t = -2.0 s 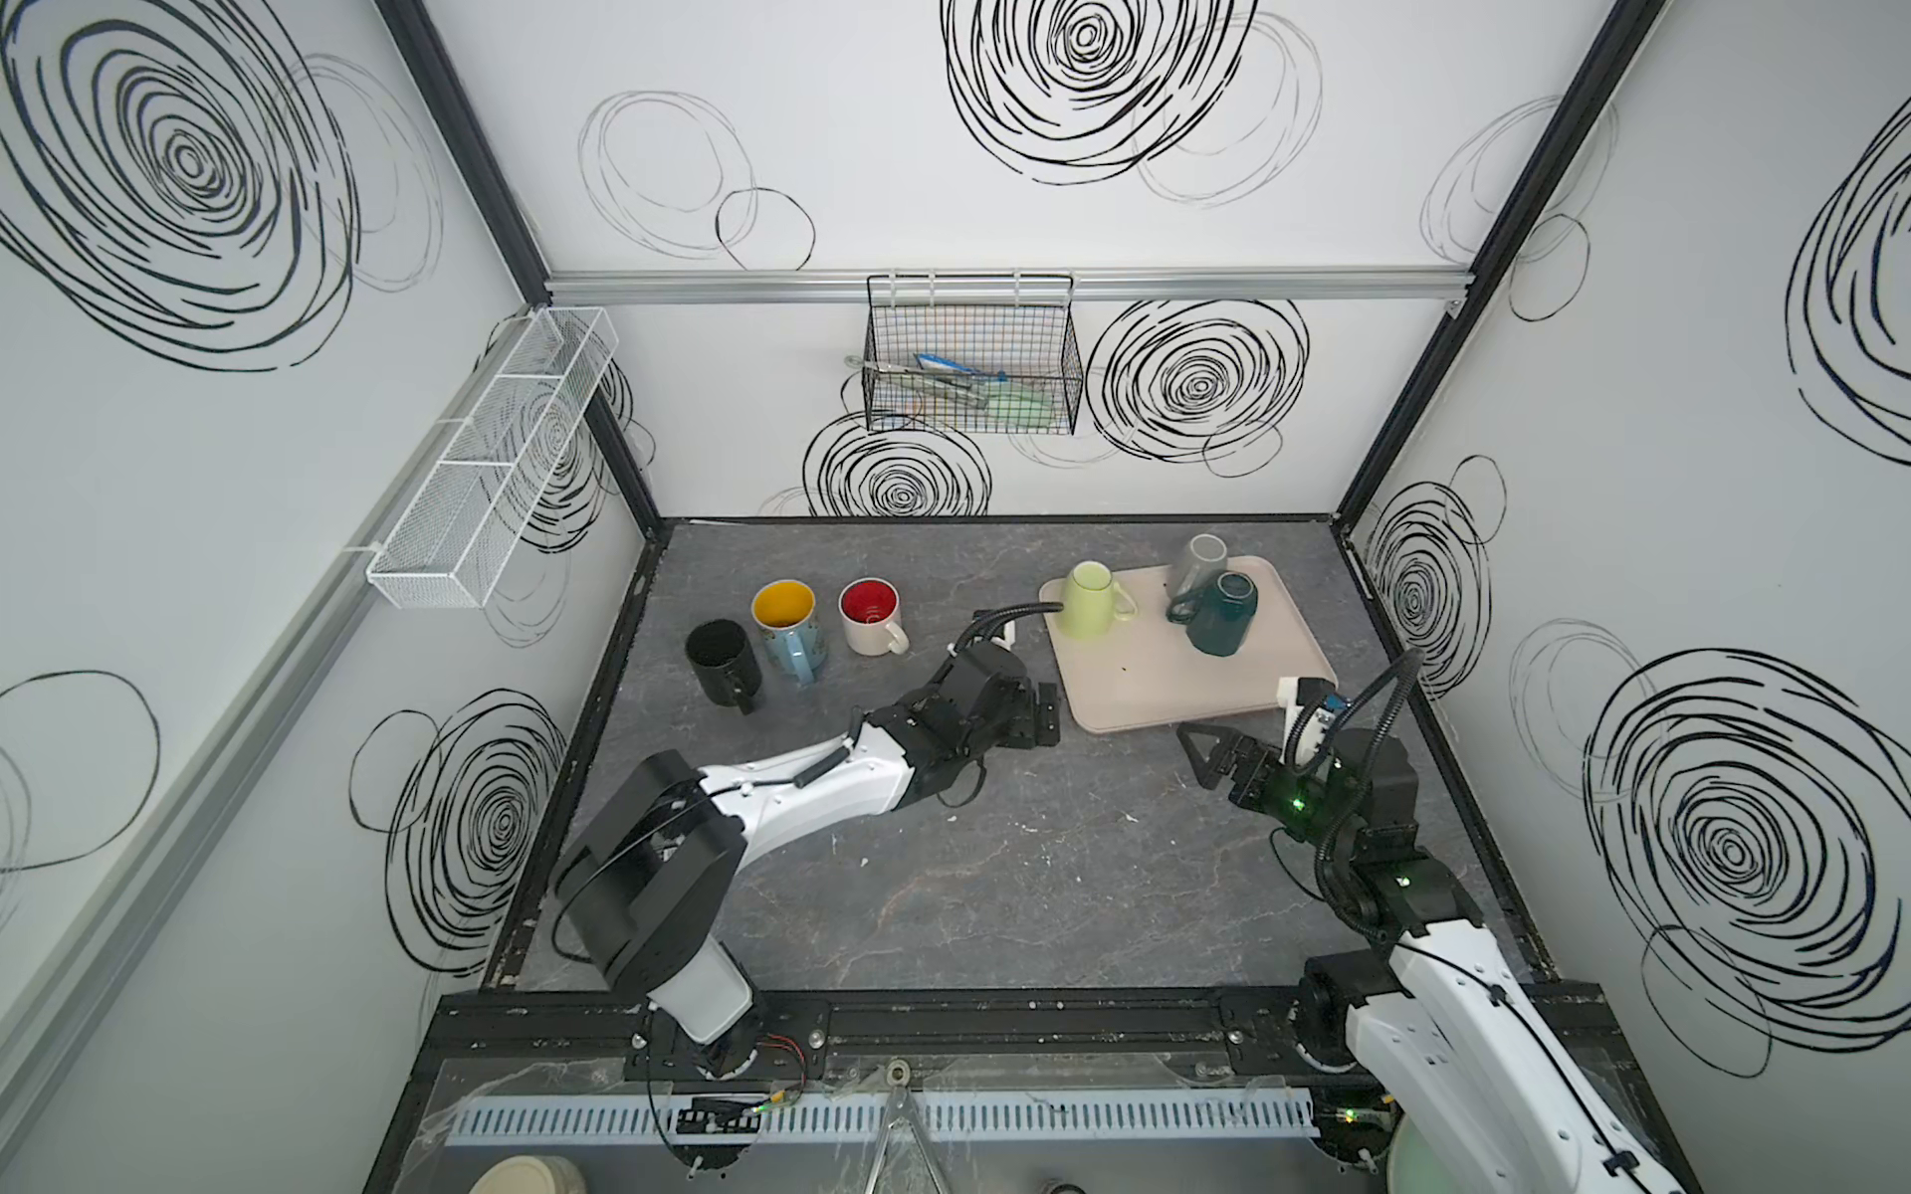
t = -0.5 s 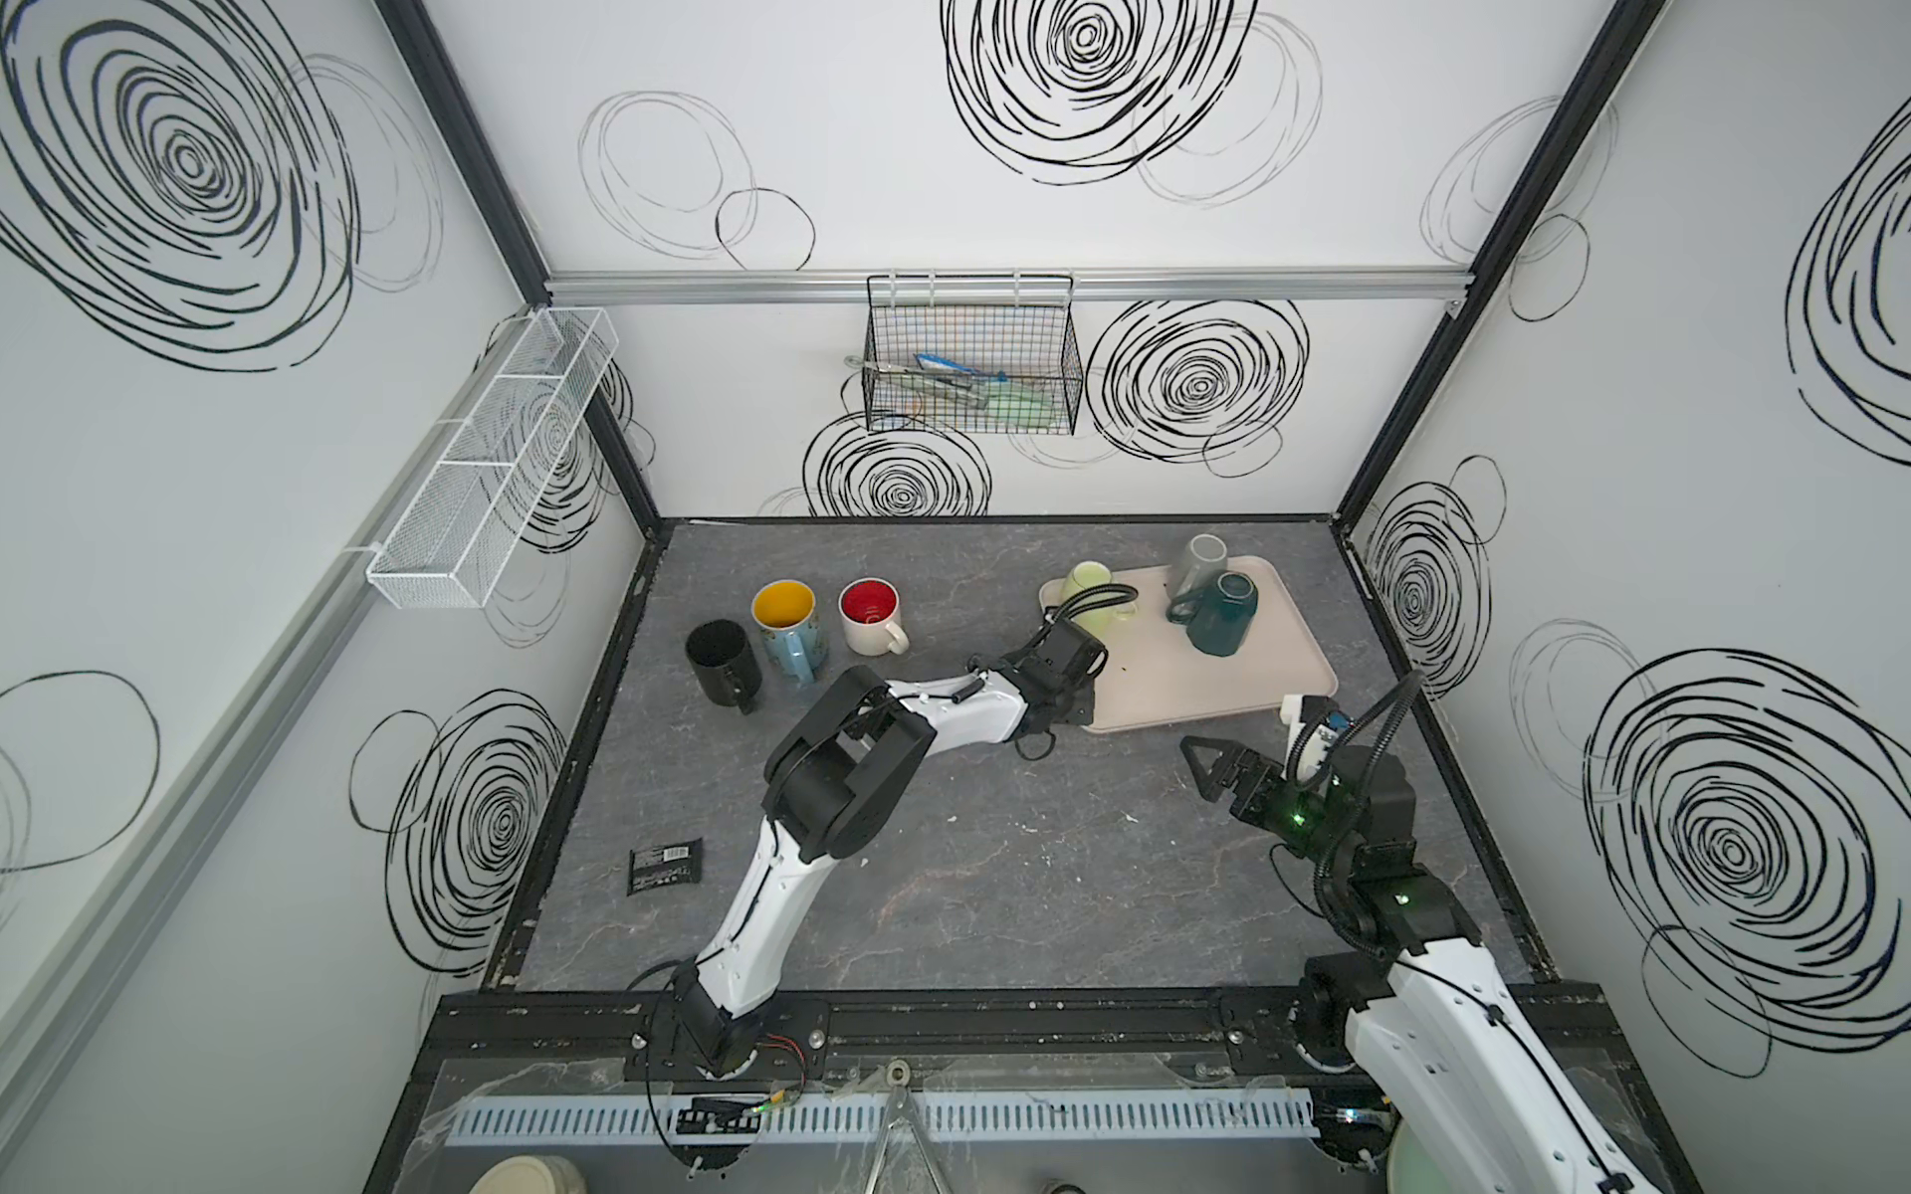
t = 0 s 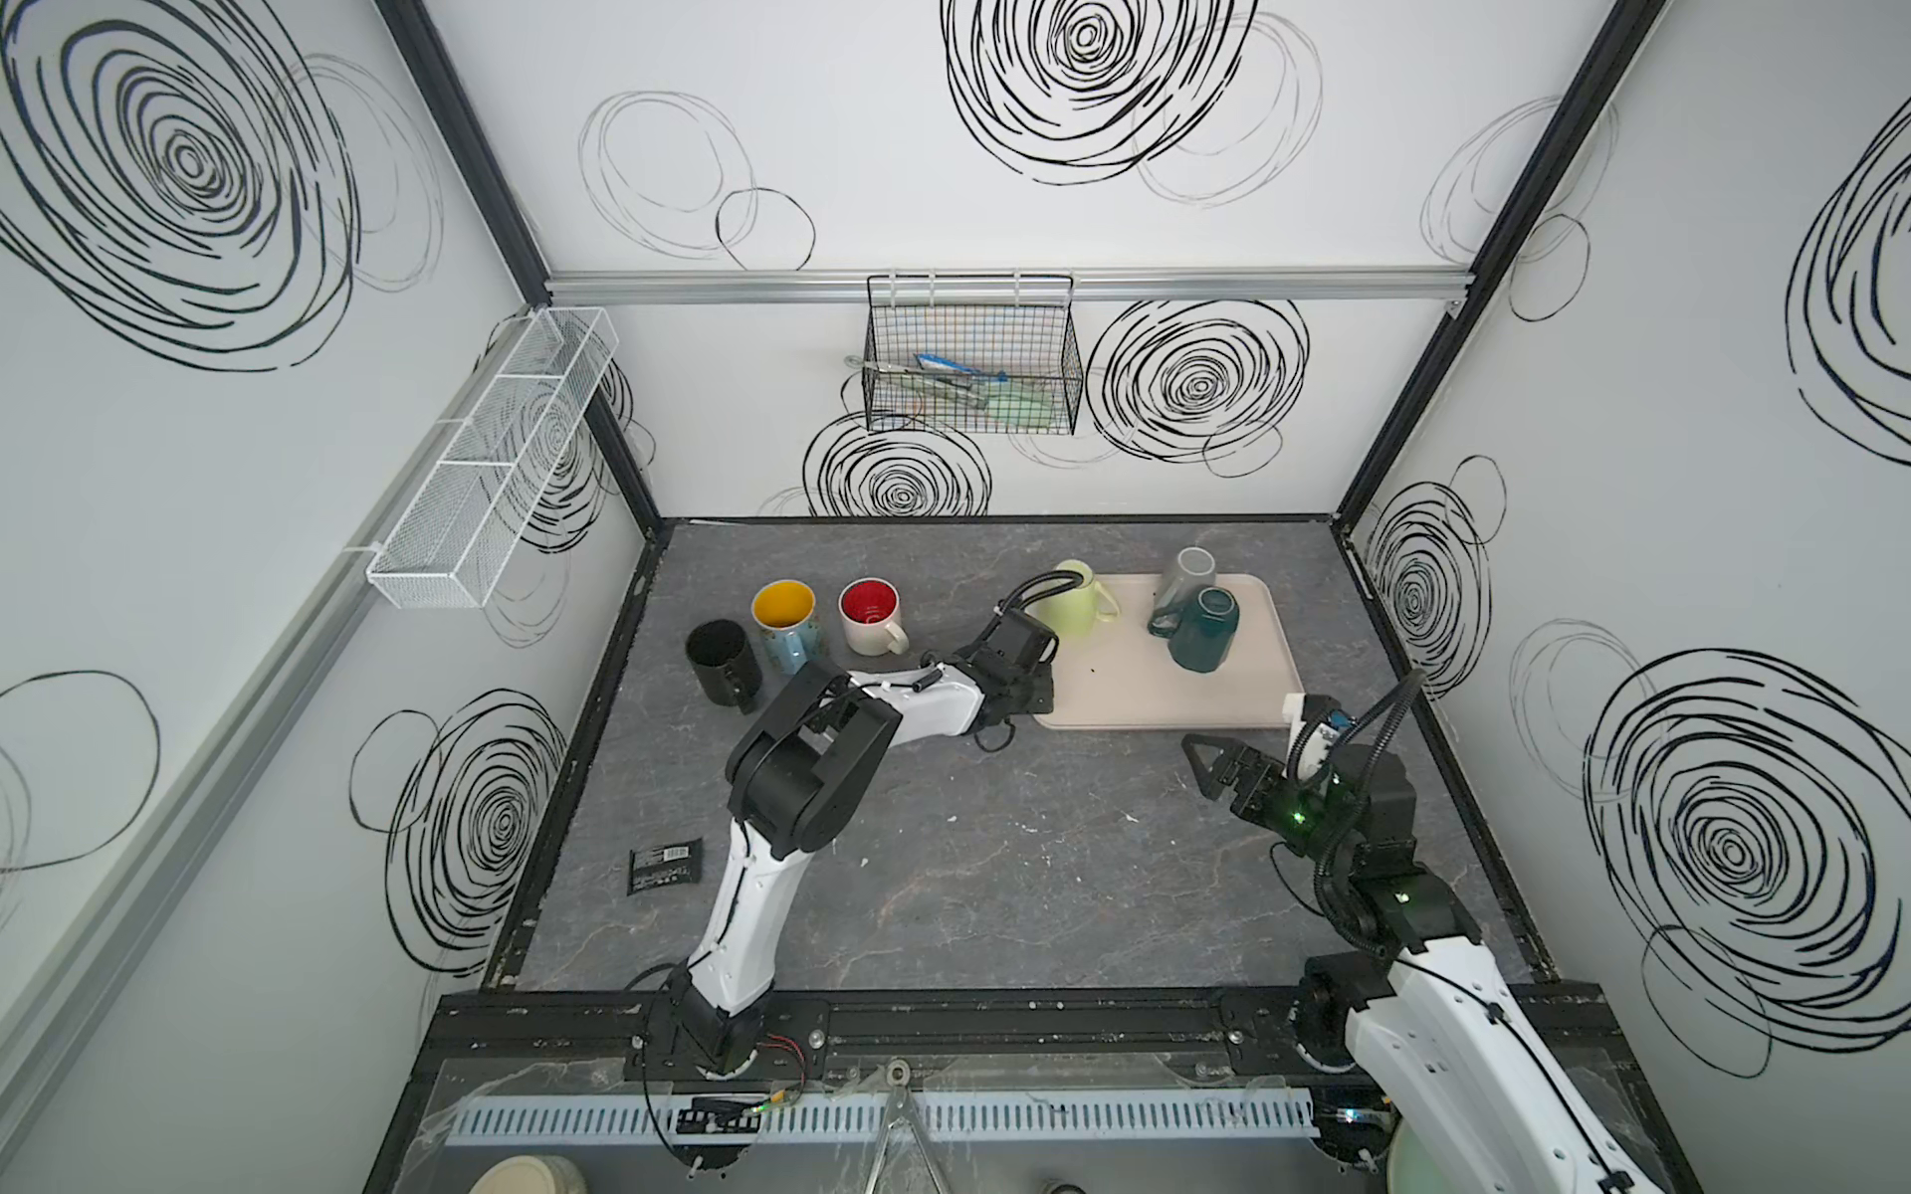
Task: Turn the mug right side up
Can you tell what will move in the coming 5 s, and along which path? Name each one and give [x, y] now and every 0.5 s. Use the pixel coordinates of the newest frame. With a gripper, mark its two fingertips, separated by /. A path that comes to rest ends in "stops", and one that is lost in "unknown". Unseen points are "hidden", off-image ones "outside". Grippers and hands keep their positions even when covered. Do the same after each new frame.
beige tray: [1165, 651] [1125, 671] [1086, 691] [1053, 708] stops
dark teal mug: [1200, 627] [1165, 647] [1130, 667] [1099, 684] [1090, 687] [1090, 687] [1090, 687] [1090, 687] [1097, 689] [1109, 693] [1118, 696]
grey mug: [1185, 582] [1152, 600] [1119, 618] [1090, 634] [1078, 639] [1078, 639] [1078, 639] hidden hidden hidden [1078, 639]
light green mug: [1075, 600] [1039, 615] [1002, 630] [970, 644] [955, 651] stops
left gripper: [1045, 707]/[1042, 690] [1003, 728]/[1001, 709] [962, 748]/[959, 728] [929, 770]/[927, 746] [946, 784]/[946, 743] [1026, 735]/[1031, 689] [1081, 728]/[1103, 682] [1085, 731]/[1116, 685] [1092, 744]/[1124, 700] [1106, 770]/[1136, 727] [1118, 775]/[1147, 734]

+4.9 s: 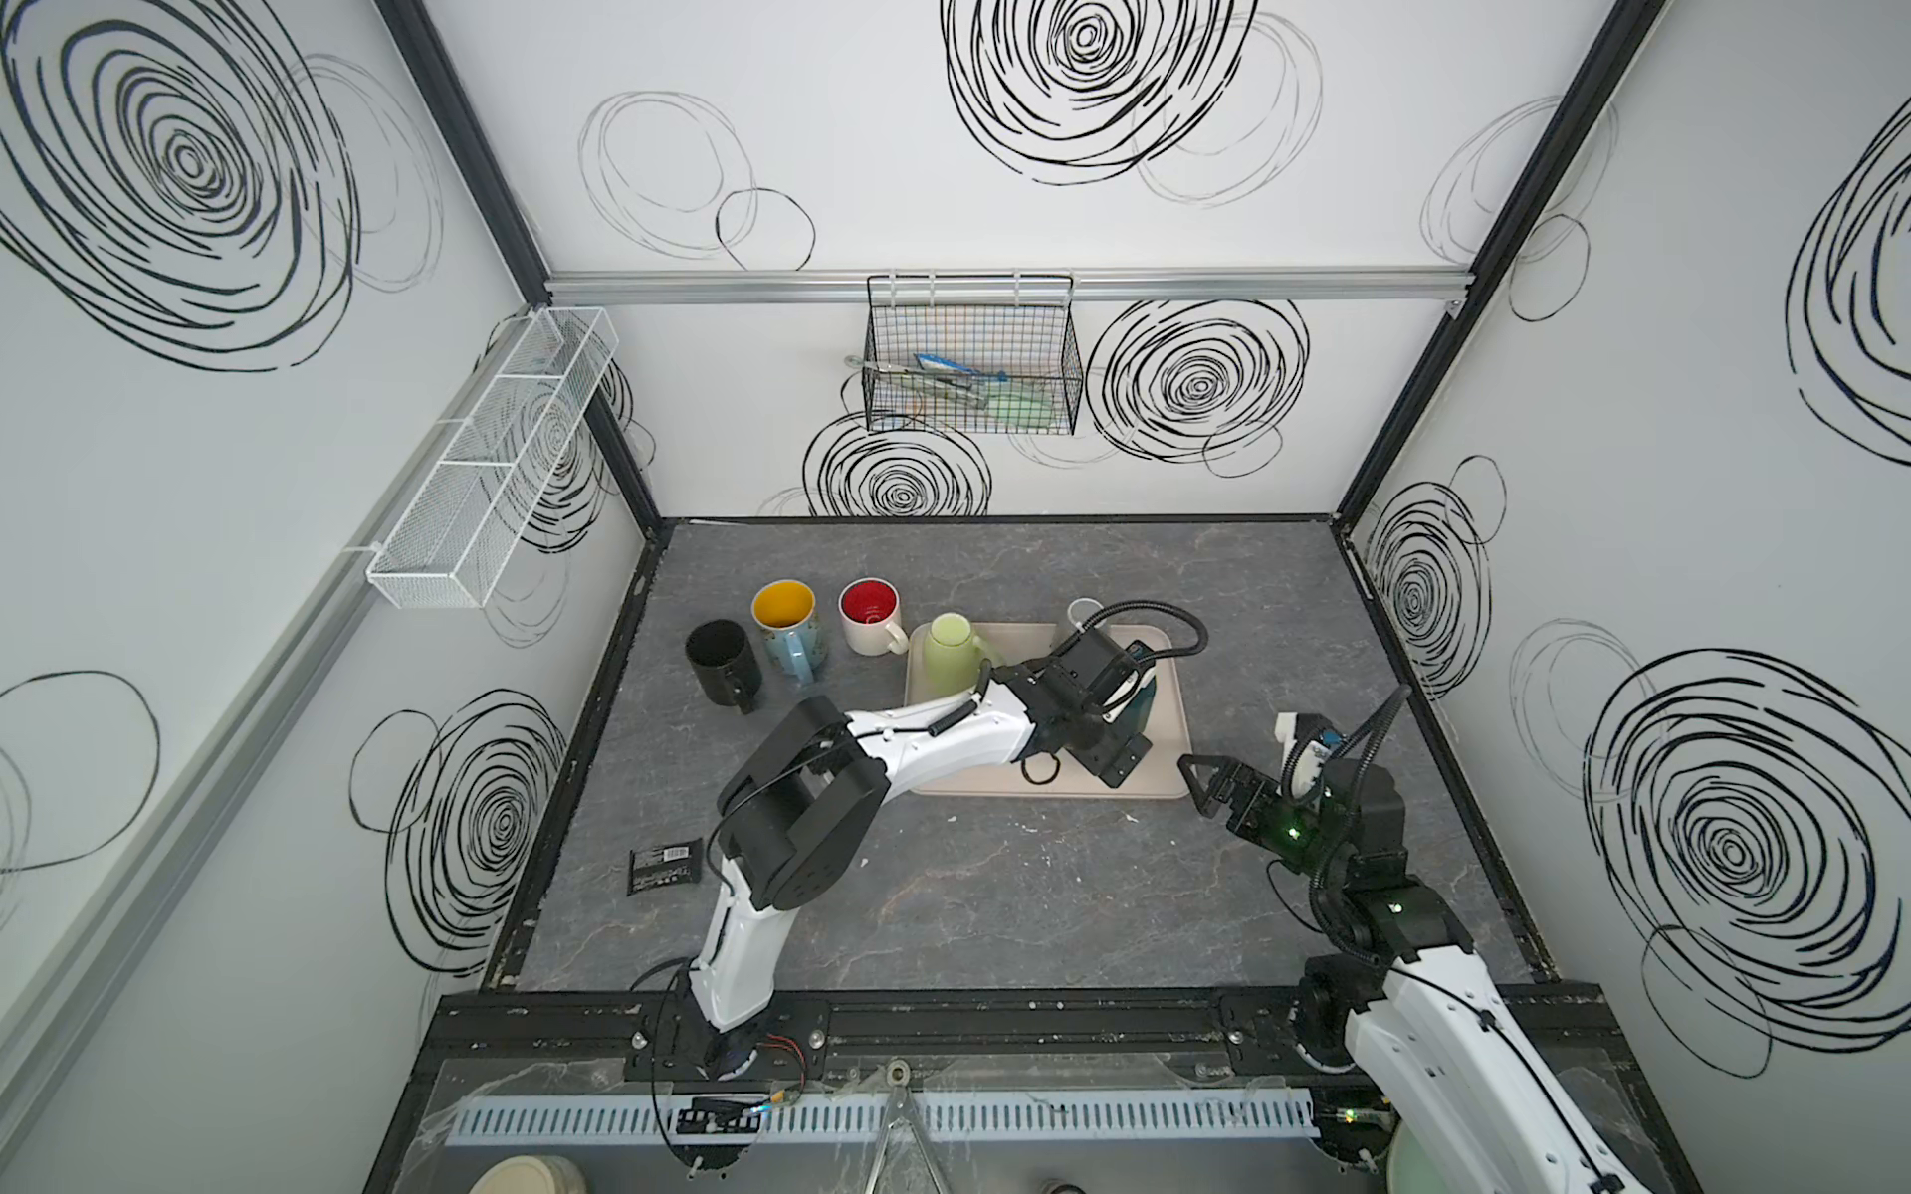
dark teal mug: [1117, 696] [1120, 695] [1123, 693] [1129, 696] [1132, 696] [1132, 696] [1126, 696] [1093, 707] [1066, 715] [1069, 709] [1081, 696]
left gripper: [1117, 782]/[1147, 740] [1117, 752]/[1143, 713] [1102, 749]/[1126, 710] [1108, 776]/[1135, 737] [1123, 752]/[1141, 722] [1123, 749]/[1141, 722] [1117, 746]/[1135, 722] [1079, 756]/[1092, 737] [1049, 762]/[1057, 748] [1053, 754]/[1060, 739] [1068, 740]/[1074, 725]
right gripper: [1200, 812]/[1179, 758] [1203, 815]/[1180, 759] [1203, 818]/[1183, 761] [1203, 821]/[1183, 767] [1206, 824]/[1185, 767] [1206, 827]/[1185, 773] [1209, 827]/[1188, 770] [1204, 838]/[1177, 780] [1196, 847]/[1162, 787] [1172, 843]/[1137, 783] [1163, 837]/[1127, 775]

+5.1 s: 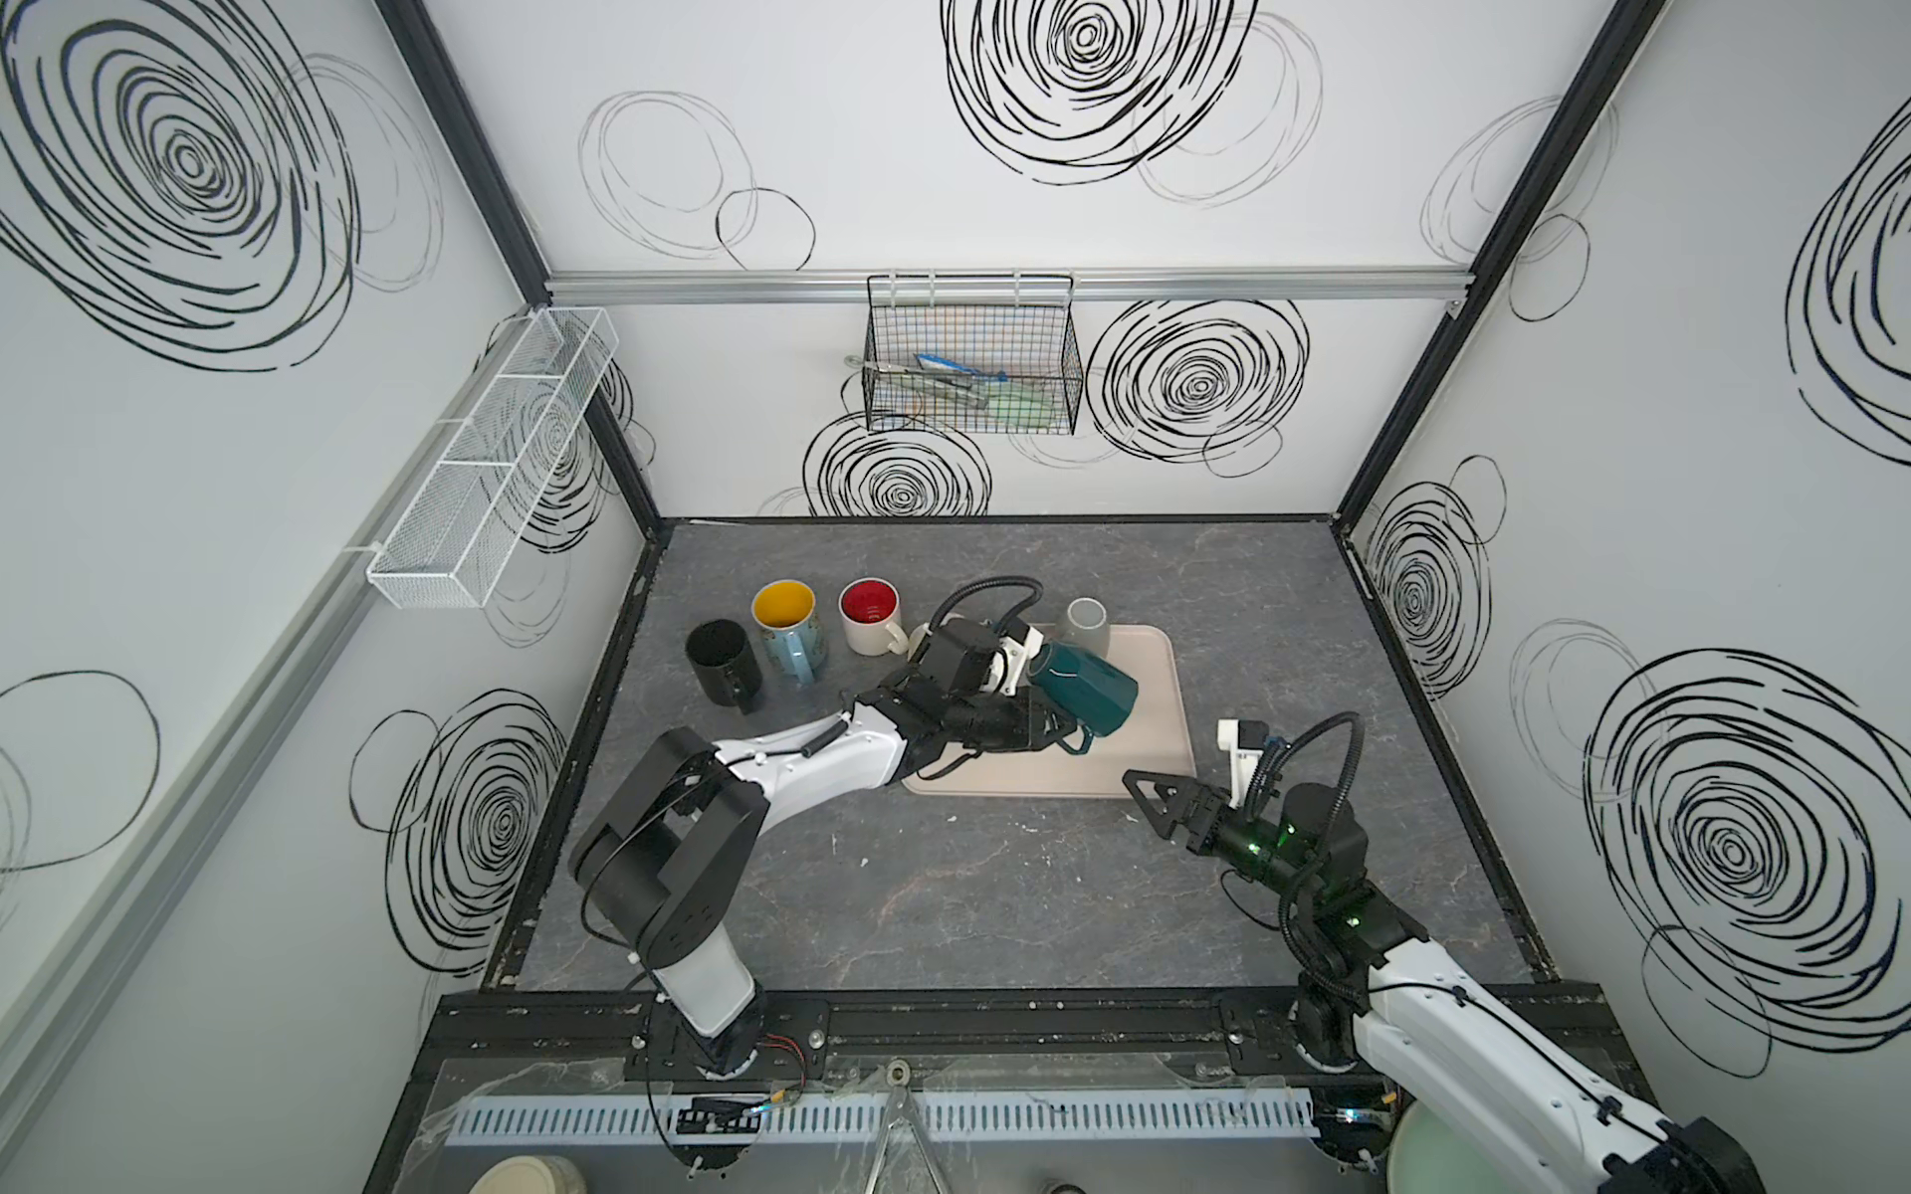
dark teal mug: [1084, 693] [1087, 690] [1096, 682] [1104, 675] [1109, 668] [1111, 661] [1113, 655] [1122, 653] [1133, 651] [1154, 663] [1199, 663]
left gripper: [1072, 737]/[1078, 722] [1078, 734]/[1081, 719] [1088, 727]/[1090, 713] [1098, 719]/[1098, 707] [1105, 714]/[1104, 702] [1110, 710]/[1109, 698] [1116, 705]/[1113, 693] [1122, 708]/[1115, 694] [1127, 713]/[1116, 695] [1126, 709]/[1117, 693] [1097, 712]/[1090, 697]
right gripper: [1162, 836]/[1126, 773] [1153, 824]/[1114, 764] [1149, 806]/[1111, 748] [1145, 789]/[1109, 732] [1144, 776]/[1109, 722] [1144, 767]/[1111, 715] [1144, 757]/[1113, 709] [1147, 741]/[1122, 701] [1152, 723]/[1133, 694] [1164, 722]/[1151, 697] [1203, 715]/[1191, 691]

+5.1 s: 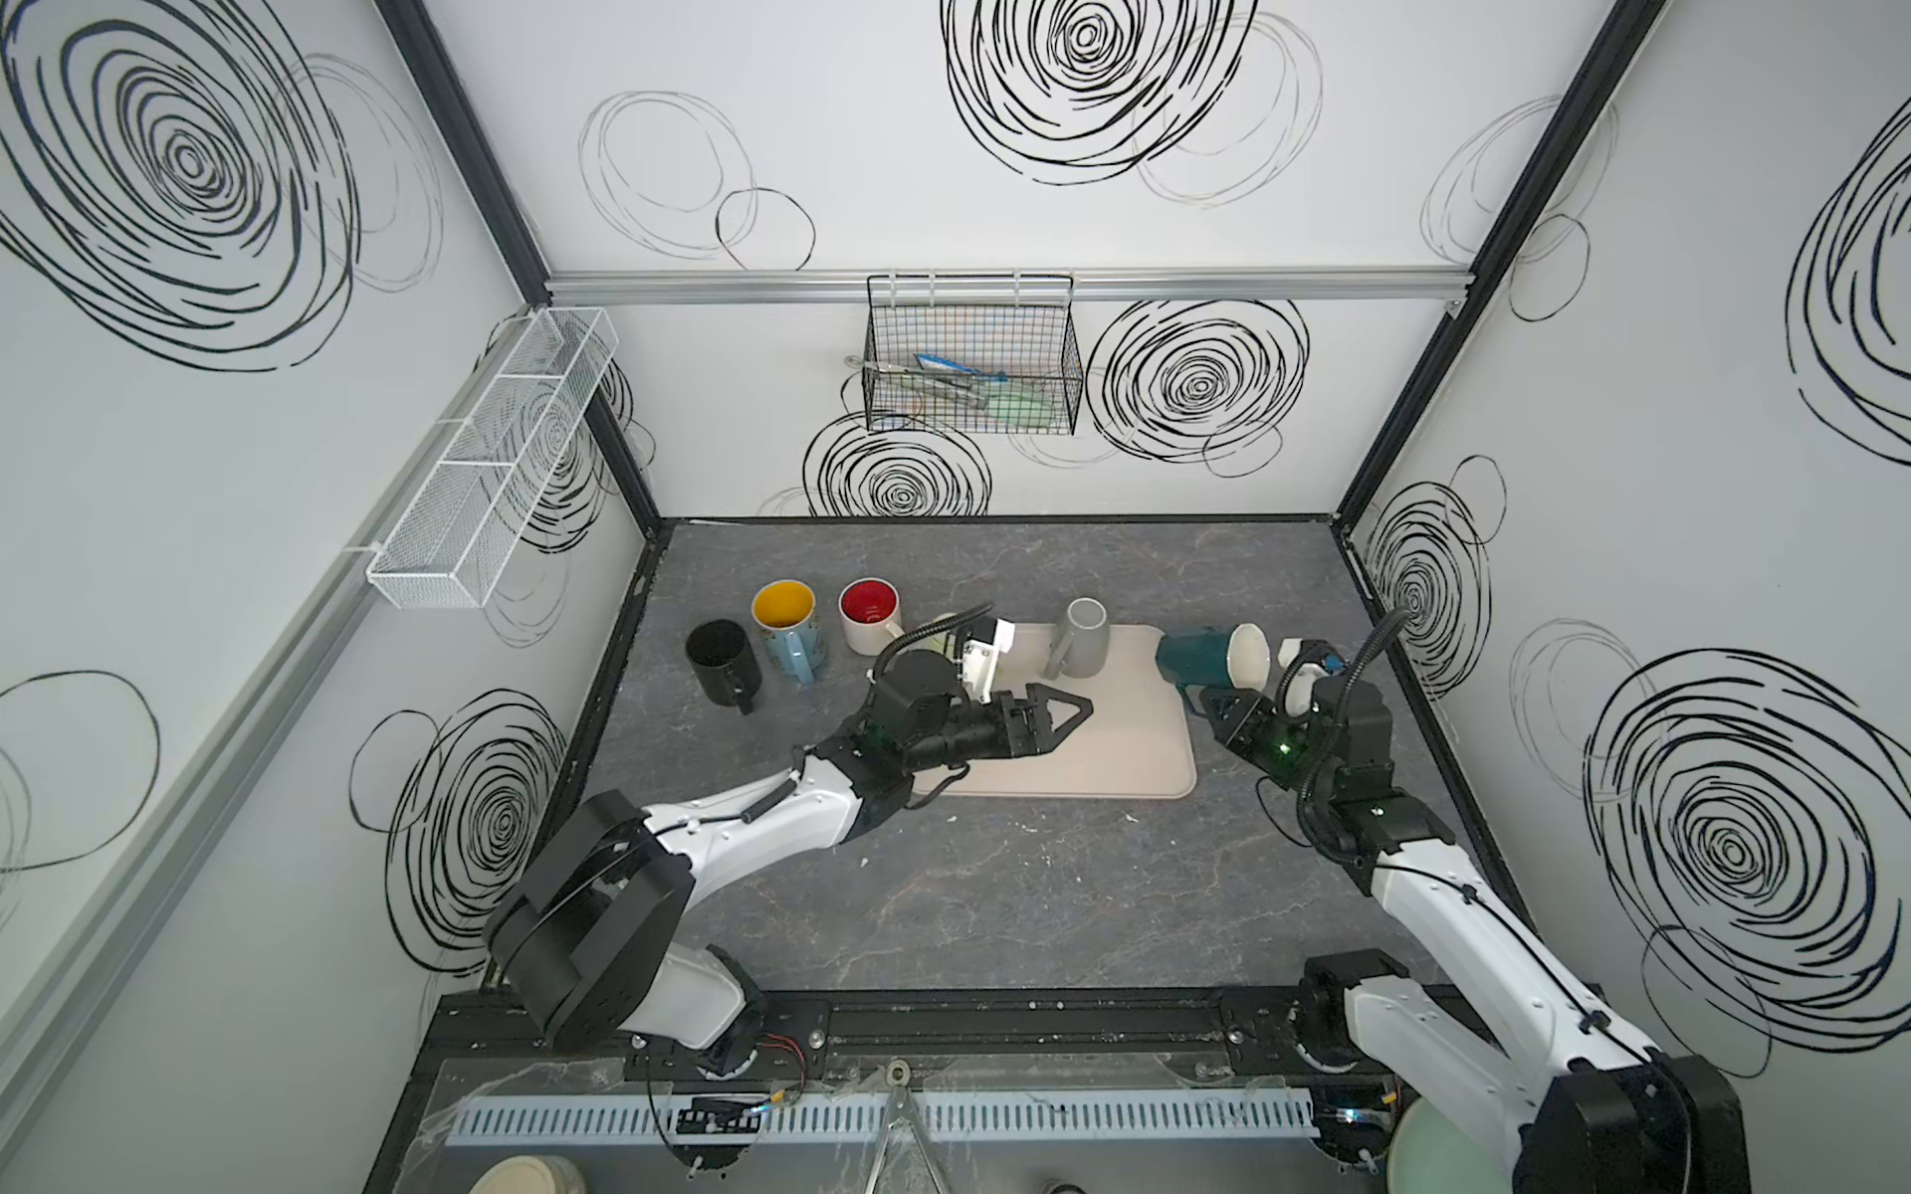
dark teal mug: [1209, 663] [1272, 618] [1286, 611] [1299, 604] [1291, 598] [1280, 601] stops
left gripper: [1090, 713]/[1084, 698] [1048, 743]/[1048, 725] [1011, 779]/[1019, 742] [975, 814]/[991, 758] [967, 821]/[985, 760] [966, 821]/[984, 759] [964, 821]/[982, 761] [964, 821]/[979, 761] [966, 821]/[981, 761] [970, 824]/[985, 766] [1033, 782]/[1044, 727]
right gripper: [1212, 713]/[1200, 690] [1263, 678]/[1254, 651] [1268, 659]/[1264, 632] [1274, 640]/[1273, 613] [1262, 626]/[1266, 602] [1252, 627]/[1257, 604] [1243, 616]/[1253, 592] [1239, 597]/[1257, 573] [1226, 657]/[1225, 618] [1214, 715]/[1202, 667] [1204, 752]/[1190, 706]

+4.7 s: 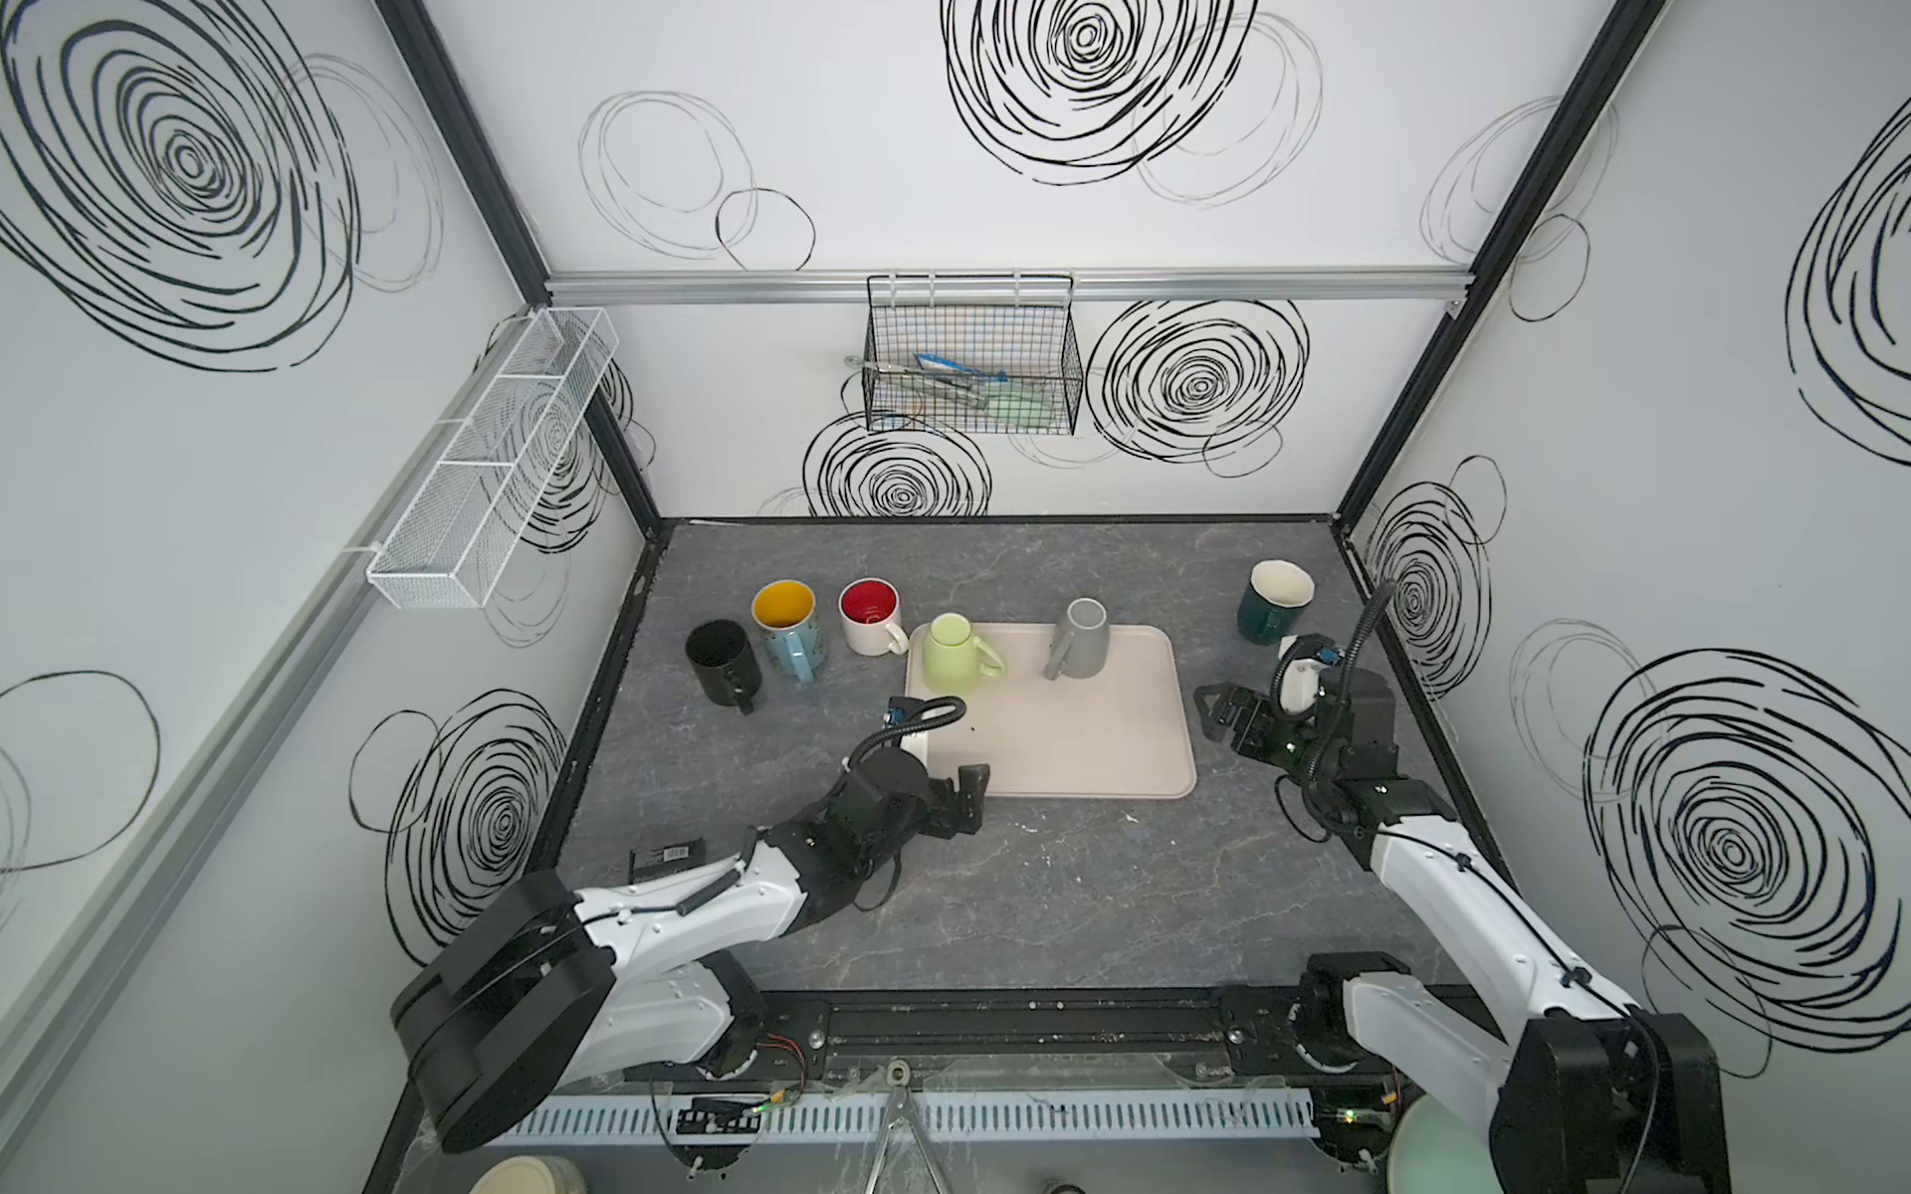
left gripper: [973, 827]/[988, 770] [1072, 752]/[1081, 698] [1093, 728]/[1105, 684] [1080, 701]/[1094, 658] stops
right gripper: [1209, 737]/[1197, 690] [1200, 761]/[1185, 716] [1197, 776]/[1183, 728] [1197, 789]/[1183, 743] stops

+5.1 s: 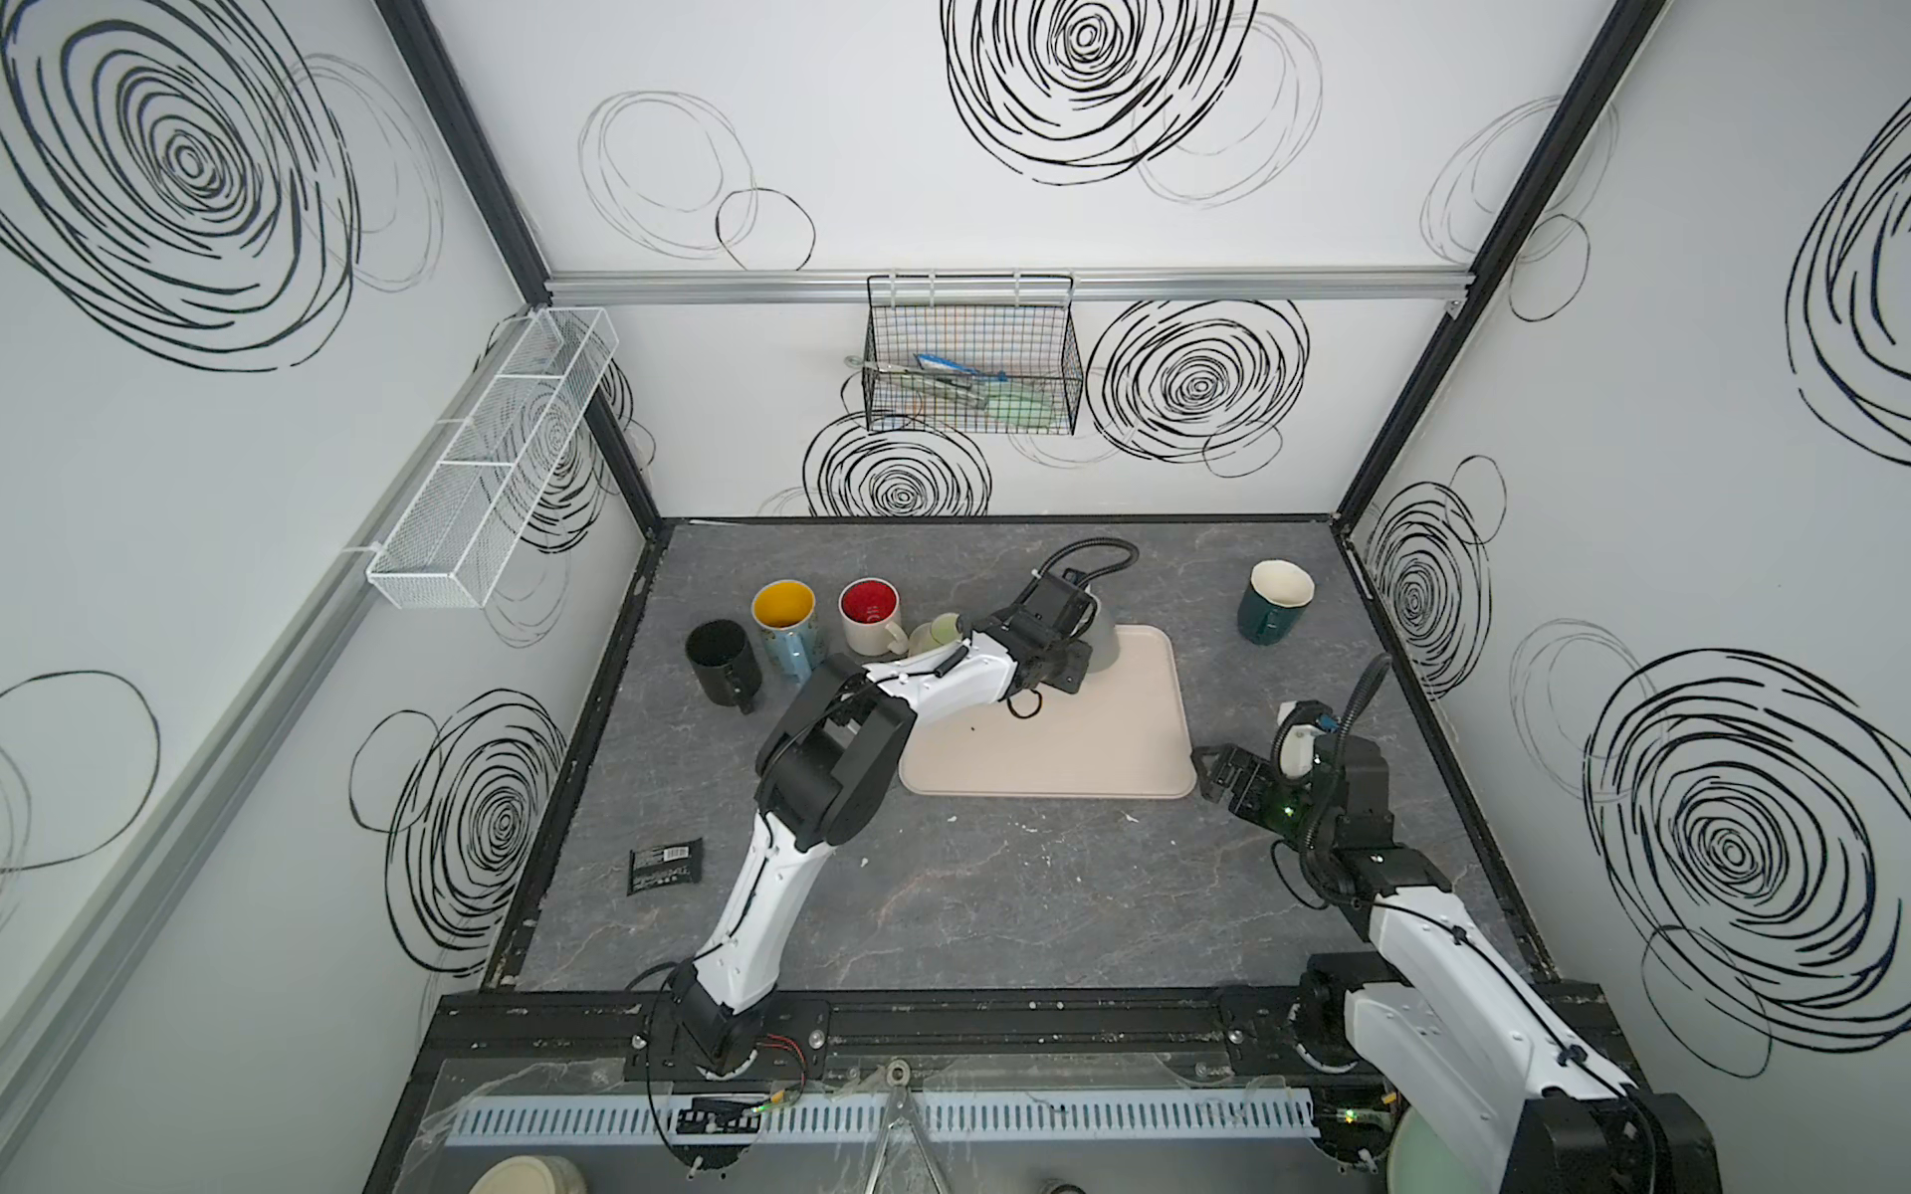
grey mug: [1087, 639] [1075, 648] [1066, 666] [1063, 672] [1067, 669] [1074, 665] [1083, 660] [1092, 655] [1101, 646] [1109, 626] [1111, 624]
left gripper: [1075, 690]/[1090, 654] [1057, 698]/[1066, 663] [1045, 713]/[1051, 681] [1042, 716]/[1045, 690] [1046, 714]/[1049, 692] [1055, 708]/[1058, 689] [1067, 701]/[1070, 684] [1080, 696]/[1081, 681] [1092, 688]/[1092, 673] [1103, 668]/[1103, 656] [1108, 666]/[1105, 654]
right gripper: [1203, 797]/[1191, 749] [1203, 797]/[1191, 752] [1203, 800]/[1188, 755] [1200, 803]/[1179, 758] [1198, 799]/[1169, 754] [1197, 792]/[1163, 743] [1191, 778]/[1155, 727] [1182, 760]/[1144, 709] [1174, 745]/[1135, 693] [1172, 736]/[1136, 680] [1167, 722]/[1132, 669]

